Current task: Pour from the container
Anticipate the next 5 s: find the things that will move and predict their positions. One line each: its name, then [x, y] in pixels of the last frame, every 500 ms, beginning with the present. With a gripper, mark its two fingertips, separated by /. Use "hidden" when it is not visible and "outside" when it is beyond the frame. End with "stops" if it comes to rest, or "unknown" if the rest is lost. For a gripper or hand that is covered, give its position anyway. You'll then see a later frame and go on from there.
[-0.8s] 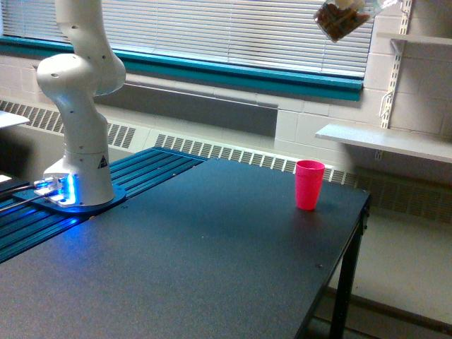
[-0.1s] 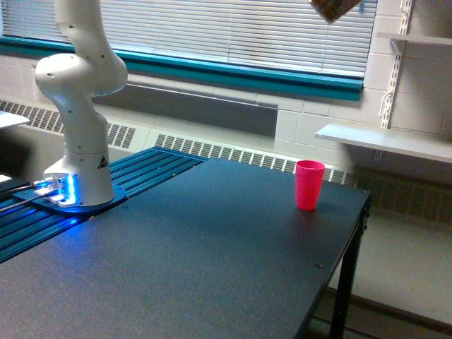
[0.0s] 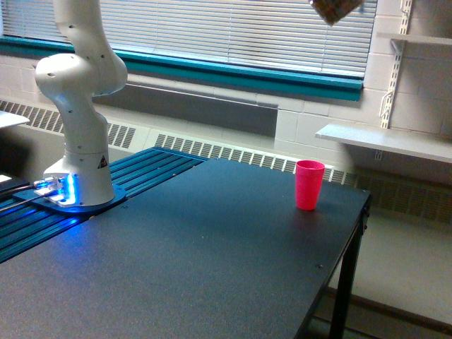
clear plastic cup: [341, 2] [330, 26] [317, 46] [302, 65] [287, 93] [282, 112] [285, 121] [287, 130] [286, 138] [290, 143] [295, 144]
gripper: outside [337, 34]/[337, 35] [315, 49]/[316, 50] [300, 69]/[300, 70] [287, 96]/[287, 96] [281, 115]/[281, 115] [283, 125]/[283, 124] [285, 133]/[285, 132] [283, 141]/[283, 141] [287, 144]/[286, 144] [290, 149]/[289, 148]

